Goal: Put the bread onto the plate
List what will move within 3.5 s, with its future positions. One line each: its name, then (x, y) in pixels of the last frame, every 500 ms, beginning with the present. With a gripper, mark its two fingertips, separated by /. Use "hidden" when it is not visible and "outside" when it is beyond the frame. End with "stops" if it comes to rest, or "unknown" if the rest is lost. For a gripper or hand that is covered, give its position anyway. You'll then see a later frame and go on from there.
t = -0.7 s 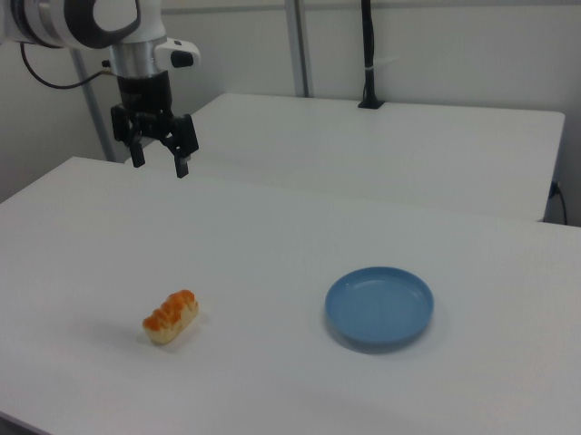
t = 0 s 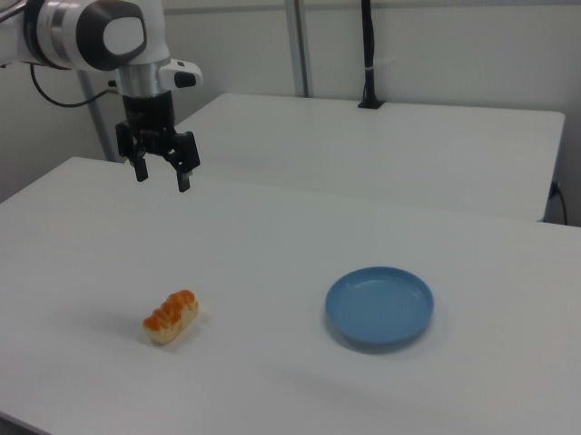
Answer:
orange-topped bread roll: (171, 316) (171, 316) (171, 316) (183, 302) (202, 279) (239, 272) (297, 282) (354, 292)
gripper: (184, 190)/(145, 181) (158, 216)/(123, 207) (172, 274)/(140, 268) (187, 314)/(154, 310) (191, 298)/(182, 297) (277, 260)/(268, 259) (362, 292)/(352, 290) (382, 295)/(360, 288)

